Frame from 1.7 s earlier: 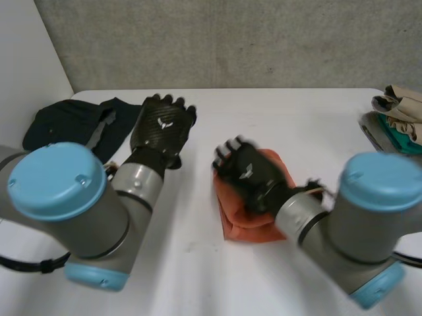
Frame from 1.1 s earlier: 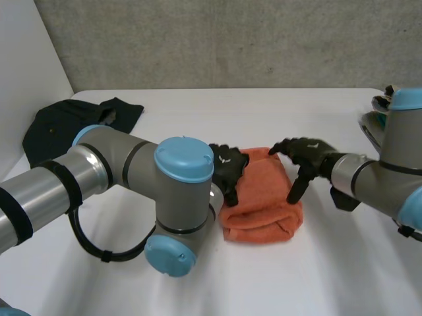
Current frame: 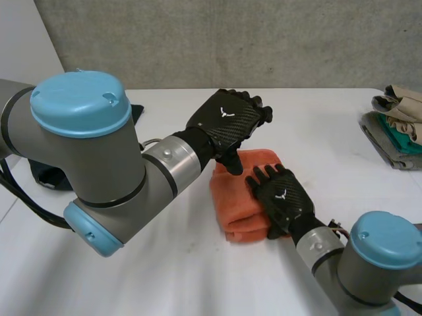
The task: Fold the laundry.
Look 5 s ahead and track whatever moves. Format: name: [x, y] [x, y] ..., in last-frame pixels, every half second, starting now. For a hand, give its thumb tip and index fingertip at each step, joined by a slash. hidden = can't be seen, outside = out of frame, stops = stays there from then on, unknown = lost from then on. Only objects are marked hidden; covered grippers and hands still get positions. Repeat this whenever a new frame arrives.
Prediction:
orange towel: [254, 196] [253, 182] [254, 171] [282, 133] [358, 83] [415, 86] [416, 91] stops
left robot hand: [237, 172]/[269, 117] [229, 168]/[260, 112] [225, 166]/[255, 110] [221, 164]/[251, 108] [216, 163]/[246, 107] [219, 166]/[250, 110] [223, 167]/[255, 109] [156, 150]/[181, 104] [66, 131]/[80, 102] [68, 152]/[76, 126] [75, 161]/[83, 140]
right robot hand: [271, 236]/[248, 179] [271, 219]/[247, 174] [272, 203]/[251, 168] [296, 150]/[282, 119] [329, 84]/[319, 53] outside outside outside [324, 171]/[305, 108] [330, 211]/[310, 155] [334, 210]/[315, 154]

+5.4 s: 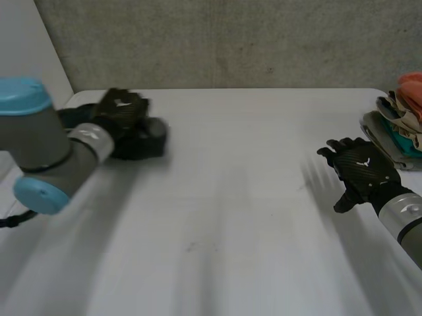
dark navy shorts: [112, 130] [161, 162] [210, 193] [221, 189] [219, 163] [203, 86] [204, 159] [218, 178] [222, 181] [220, 178] [219, 174]
left robot hand: [140, 133]/[147, 105] [132, 155]/[145, 119] [124, 177]/[143, 132] [138, 157]/[151, 123] [142, 104]/[157, 73] [136, 71]/[148, 59] [149, 189]/[166, 147] [138, 227]/[157, 174] [149, 241]/[165, 201] [152, 203]/[165, 172] [147, 200]/[160, 168]
right robot hand: [336, 209]/[318, 152] [302, 199]/[284, 143] [269, 190]/[249, 135] [247, 154]/[235, 115] [252, 127]/[245, 107] [290, 67]/[278, 53] [288, 181]/[273, 147] [314, 209]/[297, 174] [319, 223]/[301, 183] [306, 236]/[287, 187] [306, 211]/[290, 171]

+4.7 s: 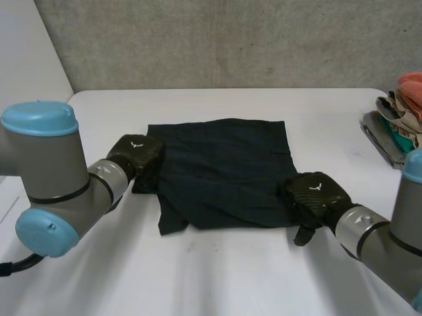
dark navy shorts: [218, 175] [219, 174] [235, 211] [238, 194] [241, 177] [258, 174] [275, 177] [260, 172] [254, 183] [252, 186] [251, 186]
left robot hand: [152, 182]/[164, 153] [143, 211]/[158, 178] [152, 245]/[169, 220] [163, 214]/[179, 177] [175, 183]/[190, 135] [174, 173]/[192, 118] [167, 176]/[188, 117] [176, 169]/[197, 105] [217, 154]/[235, 91] [221, 177]/[241, 121] [233, 149]/[270, 76]
right robot hand: [297, 242]/[279, 189] [312, 191]/[297, 159] [320, 240]/[304, 211] [320, 216]/[305, 188] [320, 192]/[306, 164] [341, 183]/[327, 157] [342, 187]/[329, 162] [249, 184]/[234, 153] [295, 151]/[282, 91] [292, 189]/[273, 141] [288, 202]/[267, 142]

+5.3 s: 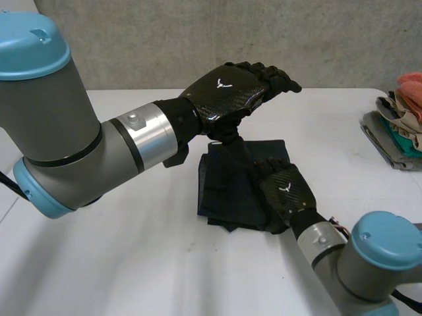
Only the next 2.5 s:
dark navy shorts: [251, 186] [247, 178] [249, 177] [249, 178] [251, 161] [319, 76]
left robot hand: [249, 168]/[299, 90] [241, 166]/[297, 96] [238, 168]/[294, 98] [236, 169]/[290, 99] [231, 167]/[284, 95] [224, 160]/[277, 83]
right robot hand: [272, 230]/[253, 167] [266, 193]/[252, 148] [270, 194]/[257, 142] [267, 210]/[249, 161] [270, 167]/[257, 133] [346, 76]/[331, 47]

